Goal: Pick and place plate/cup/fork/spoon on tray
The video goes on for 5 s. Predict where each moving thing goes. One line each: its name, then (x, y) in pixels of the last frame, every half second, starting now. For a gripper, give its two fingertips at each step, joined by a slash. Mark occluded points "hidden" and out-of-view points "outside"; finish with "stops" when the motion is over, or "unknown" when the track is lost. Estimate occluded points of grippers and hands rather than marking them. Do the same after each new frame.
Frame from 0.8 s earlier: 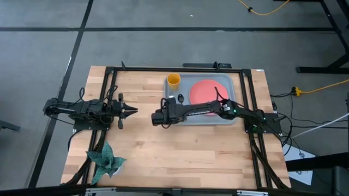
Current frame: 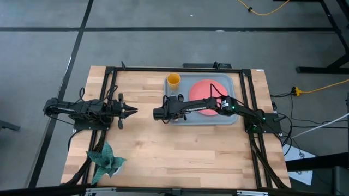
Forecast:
robot's right gripper: (174, 109)/(176, 109) (174, 109)/(176, 109) (174, 109)/(176, 109) (174, 109)/(176, 108) (174, 108)/(177, 108) (171, 109)/(176, 108) (182, 123)/(186, 120) (202, 122)/(205, 119) (213, 116)/(214, 113) (211, 123)/(210, 119) (214, 119)/(214, 114)

